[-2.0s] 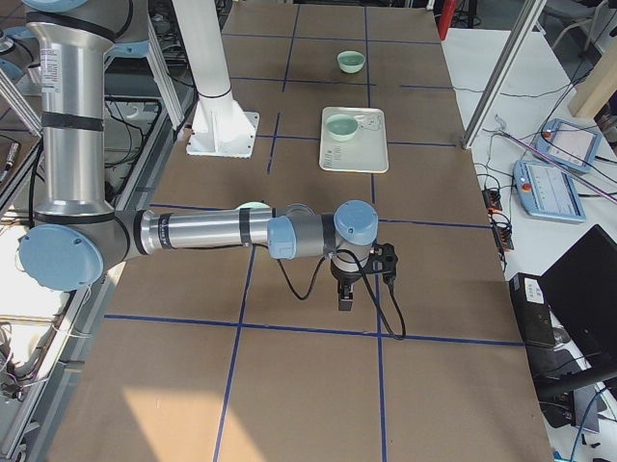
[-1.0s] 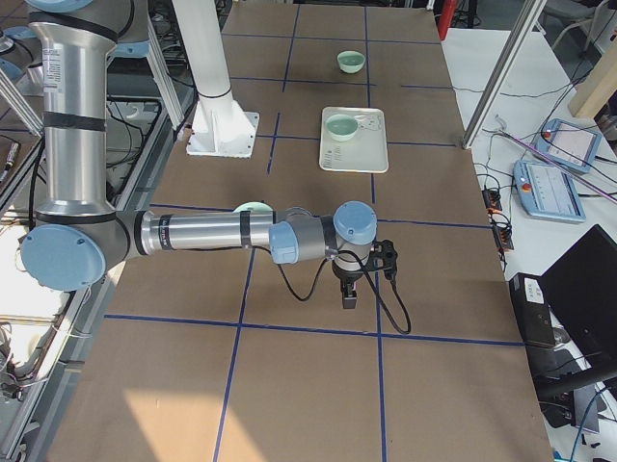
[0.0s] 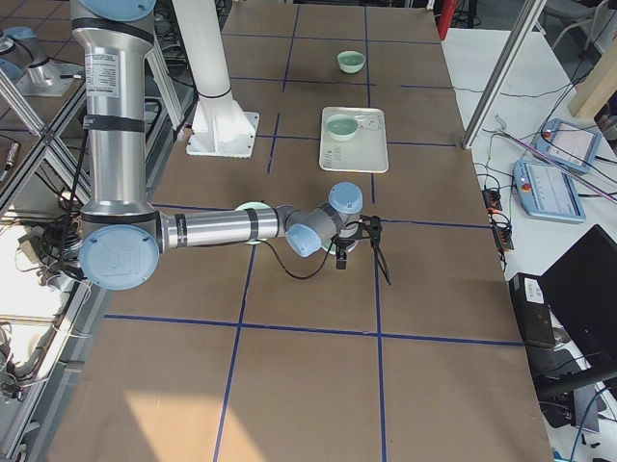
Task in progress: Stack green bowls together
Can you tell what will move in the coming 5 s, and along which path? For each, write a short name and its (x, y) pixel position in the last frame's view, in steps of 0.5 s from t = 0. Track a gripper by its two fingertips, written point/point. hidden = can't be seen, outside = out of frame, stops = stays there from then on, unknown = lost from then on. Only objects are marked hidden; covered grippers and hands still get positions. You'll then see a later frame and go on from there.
small green bowl: (340, 242) (343, 230) (346, 218) (350, 160) (349, 120) (345, 113) (342, 116) (342, 118) (342, 119) stops
right gripper: (341, 269)/(341, 260) (343, 253)/(343, 246) (344, 237)/(344, 233) (344, 177)/(345, 173) (342, 134)/(343, 131) (339, 124)/(340, 121) (336, 127)/(337, 124) (336, 128)/(337, 125) (336, 130)/(337, 127) stops

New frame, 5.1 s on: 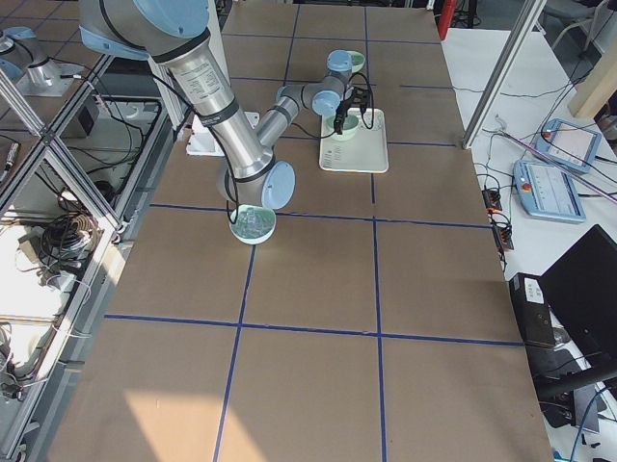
small green bowl: (351, 62) (351, 62) (351, 62) (351, 63) (351, 75) (350, 86) (347, 98) (341, 110) (340, 114) stops
right gripper: (337, 134)/(339, 128) (345, 154)/(346, 148) (348, 163)/(348, 157) (349, 169)/(349, 162) (350, 174)/(350, 167) (350, 179)/(350, 172) (351, 183)/(351, 177) stops
left gripper: outside (346, 40)/(346, 37) (346, 50)/(346, 45) (346, 60)/(346, 56) (347, 70)/(347, 66) (348, 80)/(348, 77) (346, 91)/(346, 88) (341, 103)/(341, 100) (341, 106)/(341, 103) stops

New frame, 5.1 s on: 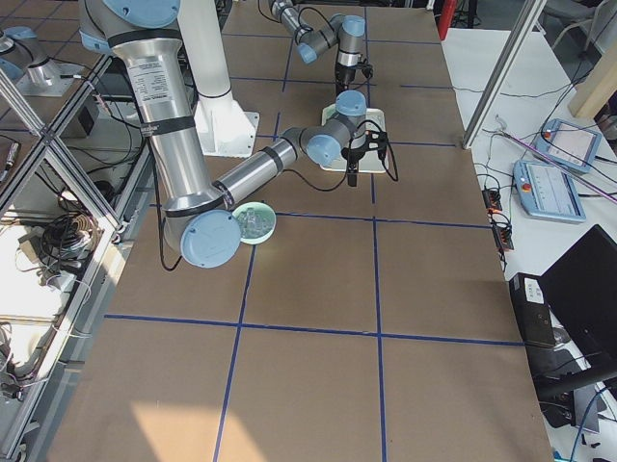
right gripper: (352, 187)/(352, 180) (353, 187)/(353, 180) (363, 208)/(364, 201) (380, 245)/(384, 238) (392, 274)/(397, 267) (391, 283)/(397, 277) (390, 293)/(397, 287) (385, 298)/(394, 292) (380, 302)/(389, 296) (376, 306)/(386, 300) (373, 311)/(382, 305)
left gripper: (341, 109)/(341, 106) (342, 110)/(342, 105) (346, 87)/(346, 82) (351, 51)/(352, 47) (354, 26)/(356, 22) outside outside outside outside outside outside

